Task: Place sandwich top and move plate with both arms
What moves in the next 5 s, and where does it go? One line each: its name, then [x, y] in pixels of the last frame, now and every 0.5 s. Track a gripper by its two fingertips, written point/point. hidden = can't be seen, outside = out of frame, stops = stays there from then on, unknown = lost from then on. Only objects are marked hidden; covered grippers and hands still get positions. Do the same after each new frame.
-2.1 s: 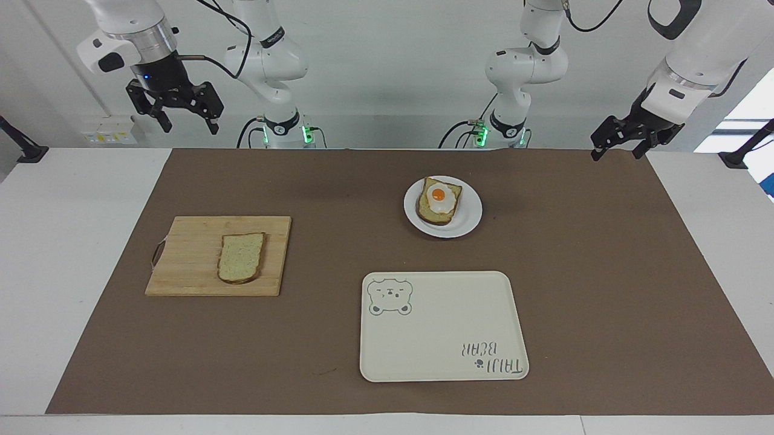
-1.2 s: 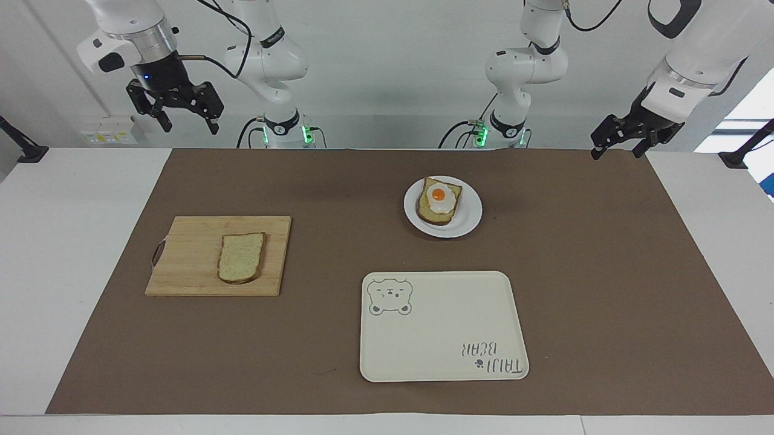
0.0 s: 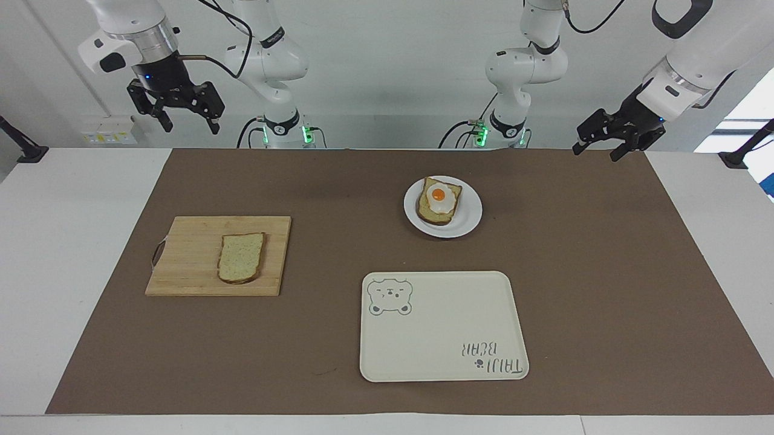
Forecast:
robot's left gripper: [578, 152]/[612, 157] [559, 145]/[589, 160] [546, 146]/[570, 166] [537, 158]/[559, 178] [524, 165]/[542, 186] [511, 178]/[527, 194] [495, 185]/[508, 200] [482, 193]/[492, 208] [473, 197]/[482, 211] [464, 197]/[472, 208] [464, 198]/[470, 207]
robot's right gripper: [171, 129]/[215, 131] [173, 130]/[216, 132] [178, 143]/[221, 144] [195, 190]/[236, 187] [198, 237]/[235, 233] [198, 255]/[231, 249] [205, 273]/[238, 265] [210, 273]/[238, 265] [221, 271]/[232, 268] [225, 270]/[228, 269] [224, 266]/[228, 265]

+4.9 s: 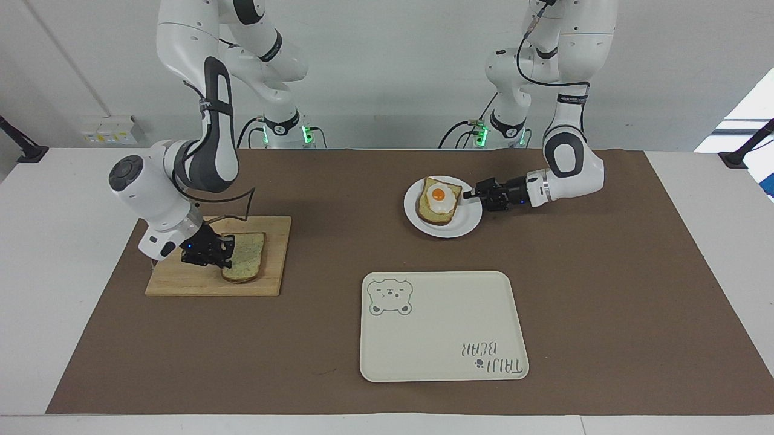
plain bread slice: [244, 256] [247, 245] [306, 226] [370, 207] [409, 196] [430, 190] [440, 198] stops
robot's right gripper: [225, 267]/[228, 266] [227, 255]/[231, 254] [272, 234]/[275, 234] [351, 215]/[355, 215] [390, 202]/[394, 202] [413, 194]/[417, 194] [424, 207]/[427, 206] [427, 208]/[433, 206] [410, 215]/[437, 205] [360, 239]/[393, 231] [306, 239]/[342, 235]

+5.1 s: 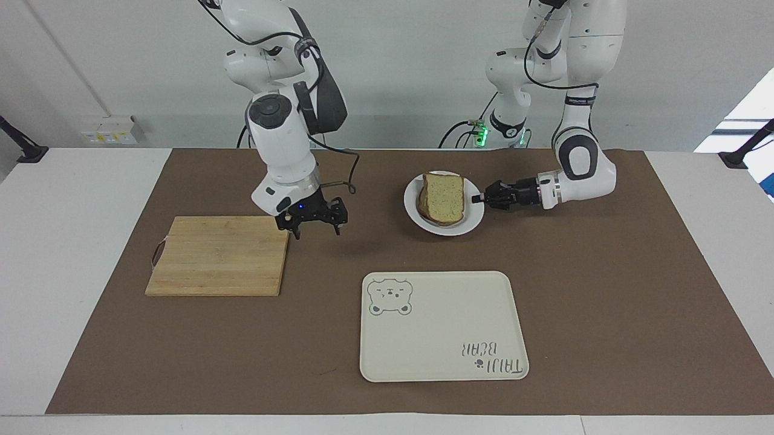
plain bread slice: [445, 198] [450, 199] [459, 200] [472, 209] [482, 228] [482, 253] [474, 286] [464, 307] [454, 315] [452, 321] [452, 321]
white round plate: [444, 203] [449, 204] [458, 205] [471, 215] [480, 233] [480, 257] [473, 289] [464, 310] [454, 318] [452, 324] [452, 324]
bread slice with fried egg: [440, 198] [445, 199] [453, 199] [465, 209] [474, 226] [474, 249] [467, 282] [458, 303] [448, 311] [447, 318] [447, 318]
robot's left gripper: [472, 202]/[473, 203] [478, 202]/[479, 203] [493, 199]/[493, 200] [509, 211]/[509, 212] [520, 226]/[521, 227] [518, 248]/[518, 248] [509, 280]/[509, 281] [502, 302]/[503, 302] [490, 307]/[490, 308] [488, 313]/[488, 314] [487, 313]/[488, 314]
robot's right gripper: [299, 236]/[336, 233] [247, 204]/[286, 204] [206, 173]/[245, 177] [179, 134]/[221, 141] [168, 121]/[211, 127] [170, 125]/[214, 129] [170, 126]/[214, 129] [172, 126]/[216, 129] [182, 129]/[227, 131] stops

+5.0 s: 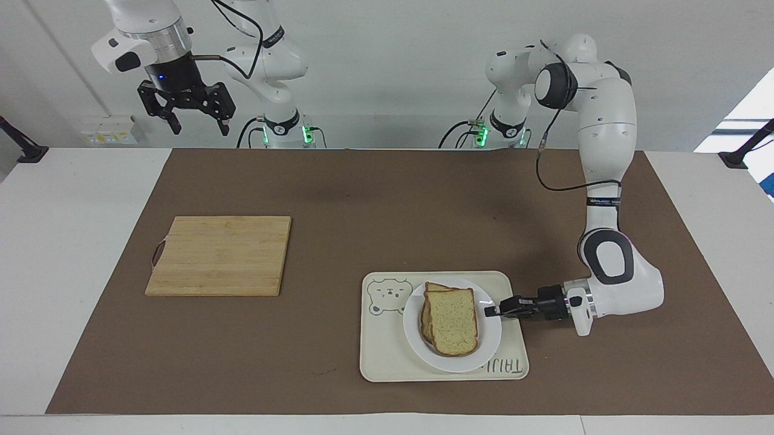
robot's left gripper: [487, 313]/[488, 314] [486, 311]/[492, 316] [502, 306]/[514, 312] [536, 282]/[565, 287] [571, 257]/[612, 258] [581, 217]/[623, 215] [588, 173]/[630, 171] [584, 168]/[625, 167] [584, 149]/[625, 149] [583, 147]/[624, 148] unknown

